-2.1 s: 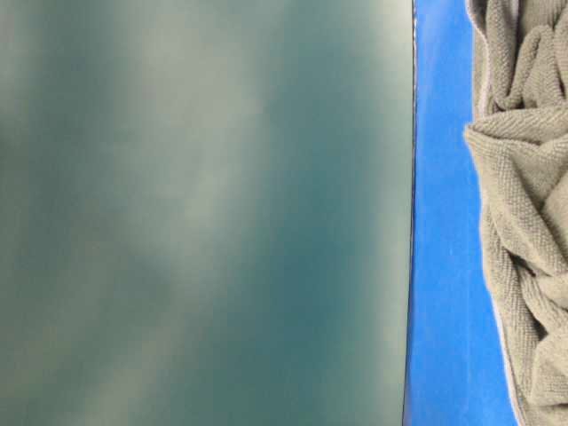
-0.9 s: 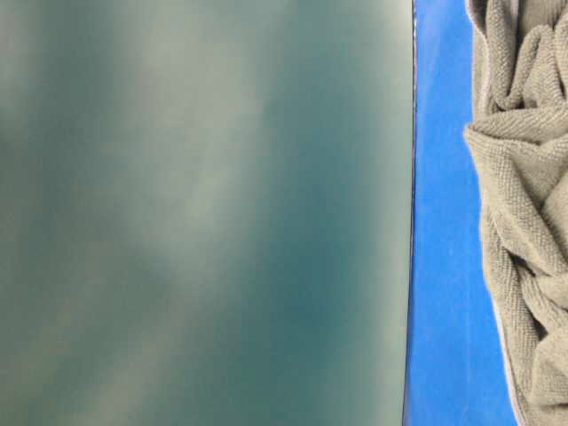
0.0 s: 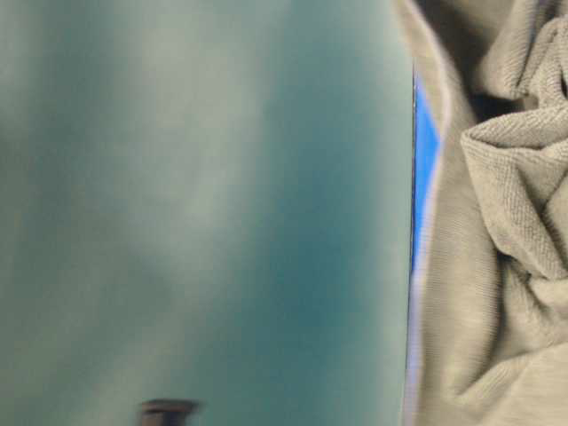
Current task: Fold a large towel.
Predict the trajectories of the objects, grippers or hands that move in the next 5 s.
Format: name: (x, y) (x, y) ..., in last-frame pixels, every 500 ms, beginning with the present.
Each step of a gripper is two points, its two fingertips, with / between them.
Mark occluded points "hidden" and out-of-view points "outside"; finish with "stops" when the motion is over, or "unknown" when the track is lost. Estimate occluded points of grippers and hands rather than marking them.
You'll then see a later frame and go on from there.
large grey-beige towel: (499, 213) (390, 212) (282, 211) (274, 213) (282, 213) (301, 213) (345, 213) (451, 210) (512, 212) (517, 218) (517, 218)

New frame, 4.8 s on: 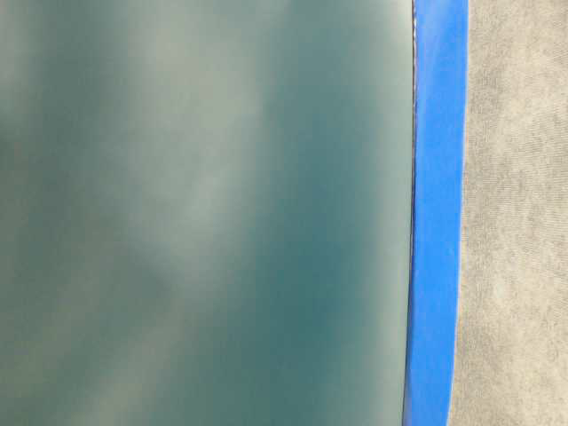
large grey-beige towel: (517, 218) (517, 217) (517, 216) (514, 214) (491, 210) (409, 206) (383, 217) hidden hidden hidden (497, 164)
left gripper: outside outside outside (479, 392)/(483, 401) outside outside outside outside outside outside (559, 286)/(564, 304)
right gripper: outside outside outside outside outside outside (215, 20)/(221, 14) outside outside outside (338, 213)/(345, 208)

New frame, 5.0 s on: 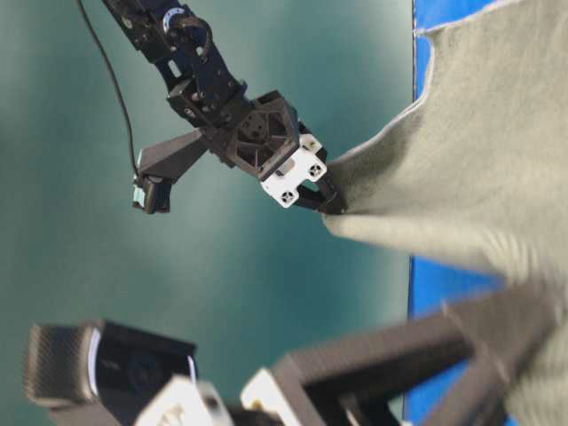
large grey-beige towel: (497, 164) (488, 156) (506, 173) (506, 173) (506, 173) (506, 173) (506, 173) (489, 175) (468, 177) (466, 176) (510, 192)
left gripper: (559, 286)/(564, 304) (559, 319)/(566, 339) outside outside outside (341, 251)/(346, 256) (420, 237)/(424, 244) (401, 242)/(405, 249) (358, 251)/(362, 258) (390, 305)/(398, 319) outside
right gripper: (338, 213)/(345, 208) (341, 221)/(347, 216) (285, 207)/(292, 202) (297, 137)/(303, 132) (309, 66)/(315, 61) (348, 39)/(354, 34) (428, 77)/(433, 71) (407, 82)/(412, 76) (362, 80)/(368, 74) (369, 39)/(377, 32) outside

